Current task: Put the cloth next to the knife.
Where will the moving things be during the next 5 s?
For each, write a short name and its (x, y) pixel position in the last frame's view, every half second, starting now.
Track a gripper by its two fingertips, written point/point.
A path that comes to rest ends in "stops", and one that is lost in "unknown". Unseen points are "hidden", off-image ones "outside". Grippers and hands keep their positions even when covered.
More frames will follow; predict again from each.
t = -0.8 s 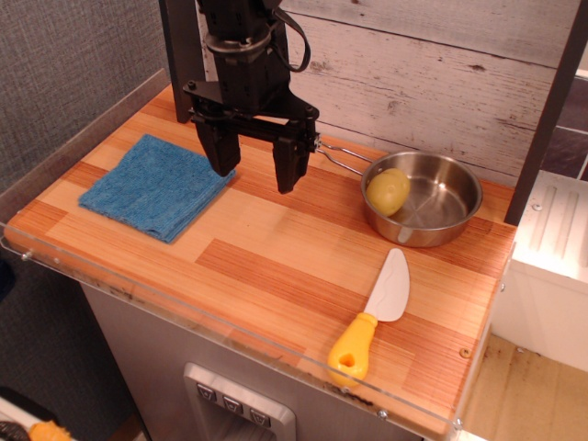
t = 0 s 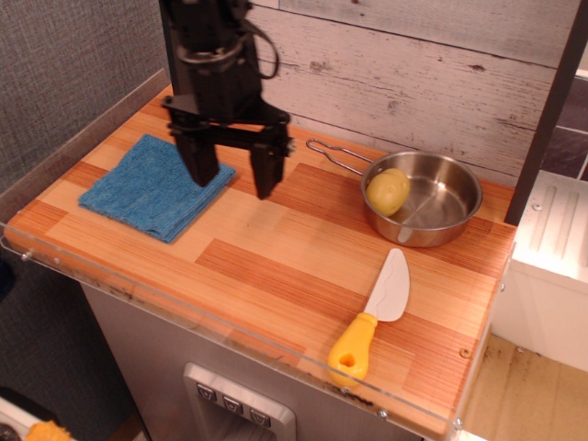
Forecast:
blue folded cloth: (157, 187) (157, 187) (157, 187) (157, 187) (157, 187) (157, 187) (169, 205) (214, 229) (251, 244) (266, 249) (267, 249)
black robot gripper: (204, 185)/(264, 198) (123, 176)/(179, 188) (118, 176)/(170, 189) (118, 177)/(165, 191) (118, 184)/(163, 200) (118, 185)/(163, 201) (128, 202)/(175, 219) (169, 226)/(221, 242) (204, 243)/(260, 259) (219, 228)/(277, 244) (215, 191)/(275, 206)

